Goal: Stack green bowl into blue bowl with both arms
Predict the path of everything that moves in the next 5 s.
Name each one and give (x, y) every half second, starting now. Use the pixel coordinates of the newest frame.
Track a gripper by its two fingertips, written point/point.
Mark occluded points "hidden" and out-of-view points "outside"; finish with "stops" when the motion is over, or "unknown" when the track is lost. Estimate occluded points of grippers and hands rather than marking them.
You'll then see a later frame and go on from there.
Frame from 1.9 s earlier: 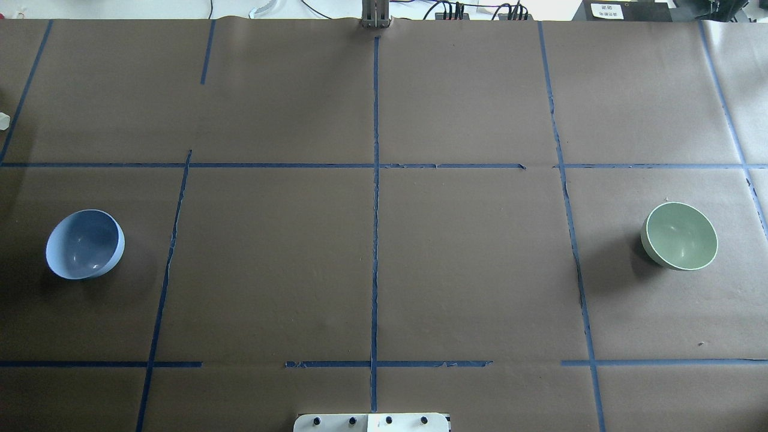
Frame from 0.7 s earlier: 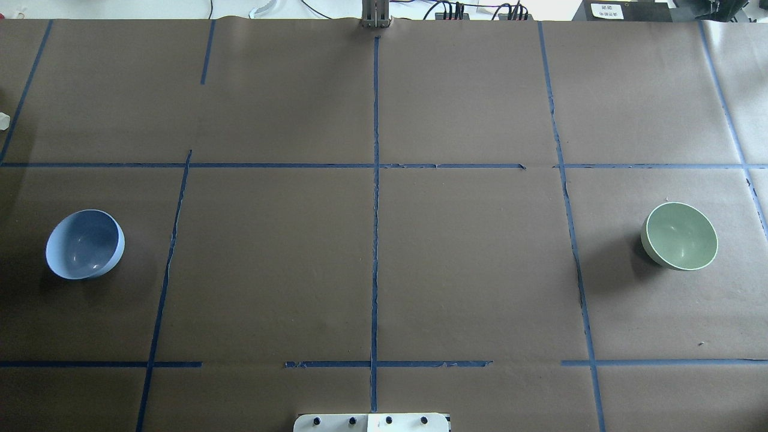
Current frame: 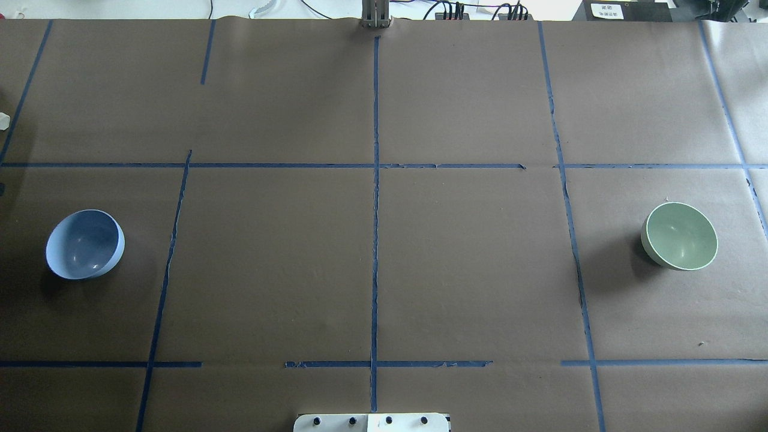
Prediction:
blue bowl: (85, 245) (85, 245) (90, 243) (153, 218) (217, 193) (310, 210) (372, 242) (373, 249) stops
robot's left gripper: outside (23, 225)/(63, 224) (36, 242)/(66, 241) (62, 236)/(64, 236) (149, 203)/(151, 203) (291, 217)/(293, 216) (339, 254)/(341, 253) (334, 257)/(346, 255) (241, 225)/(291, 228) (26, 155)/(76, 173) outside

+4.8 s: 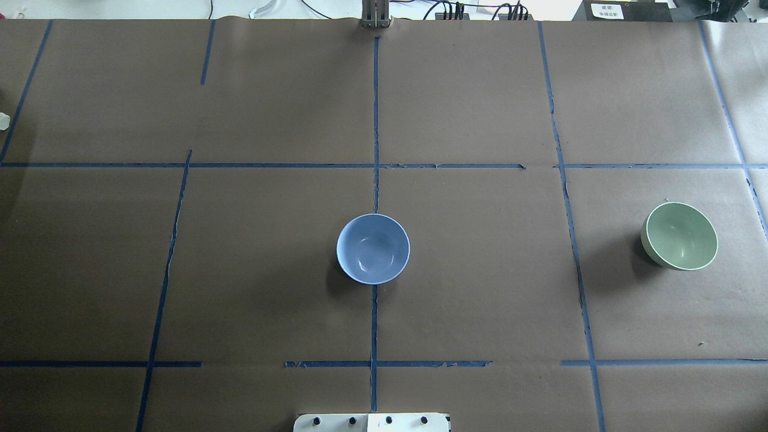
green bowl: (679, 236) (679, 236) (679, 236) (679, 236) (677, 235) (652, 225) (536, 203) (422, 204) (400, 227) (378, 250) (375, 251)
robot's right gripper: outside (766, 177)/outside (722, 205)/(764, 202) (696, 226)/(731, 222) (695, 232)/(709, 230) (686, 225)/(688, 225) (569, 195)/(571, 195) (428, 224)/(431, 225) (408, 255)/(410, 256) (410, 259)/(412, 259) (399, 251)/(415, 255)

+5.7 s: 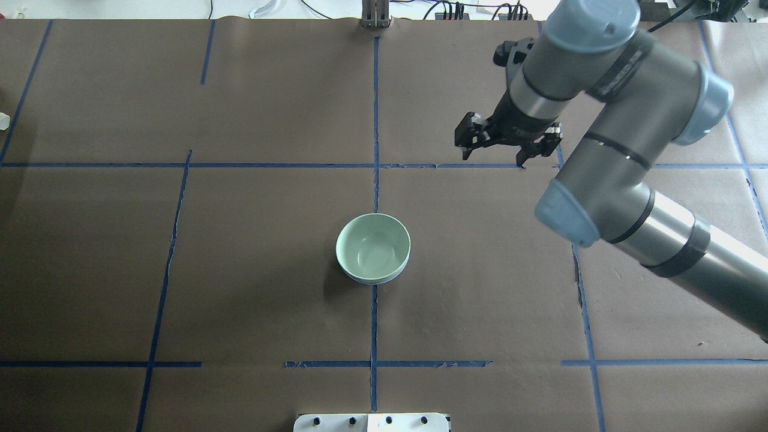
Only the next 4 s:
robot's right gripper: (470, 155)/(519, 160) (654, 128)/(700, 119) outside outside outside stops

